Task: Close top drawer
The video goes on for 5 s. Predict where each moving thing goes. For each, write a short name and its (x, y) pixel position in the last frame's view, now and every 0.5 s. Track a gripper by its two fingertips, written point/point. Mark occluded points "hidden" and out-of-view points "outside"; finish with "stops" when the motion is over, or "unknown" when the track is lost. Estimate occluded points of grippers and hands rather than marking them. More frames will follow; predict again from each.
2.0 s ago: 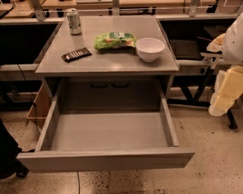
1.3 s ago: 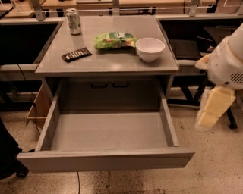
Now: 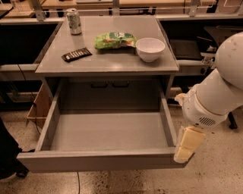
grey top drawer: (108, 122) (108, 122) (108, 122) (108, 122) (108, 122) (108, 120) (108, 117) (108, 112) (108, 109) (108, 108) (108, 105)
robot gripper with yellow fingers: (176, 99)/(179, 160) (181, 120)/(185, 173) (184, 144)/(186, 177) (183, 163)/(184, 176) (178, 167)/(177, 176) (172, 161)/(171, 169) (165, 153)/(164, 159) (163, 151)/(162, 157) (159, 144)/(158, 150) (154, 139)/(153, 144) (151, 135)/(150, 140)

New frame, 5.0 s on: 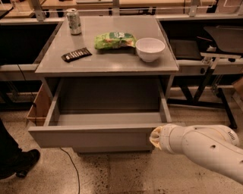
grey top drawer: (108, 105) (108, 102) (108, 99) (108, 96) (108, 93) (108, 90) (109, 84) (109, 84) (109, 83) (109, 82) (109, 81)
robot gripper with yellow fingers: (151, 135)/(150, 140) (150, 128)/(149, 132) (147, 124)/(146, 128) (144, 122)/(142, 127) (138, 119)/(137, 124) (134, 114)/(132, 118) (131, 106)/(130, 110) (133, 106)/(132, 110) (135, 105)/(134, 109) (136, 103)/(135, 107) (137, 101)/(136, 105)

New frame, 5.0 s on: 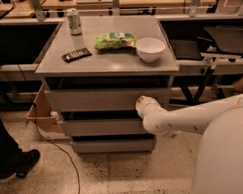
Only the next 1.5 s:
robot gripper with yellow fingers: (137, 101)/(136, 105) (139, 101)/(138, 105) (149, 106)/(148, 110) (157, 110)/(156, 114)

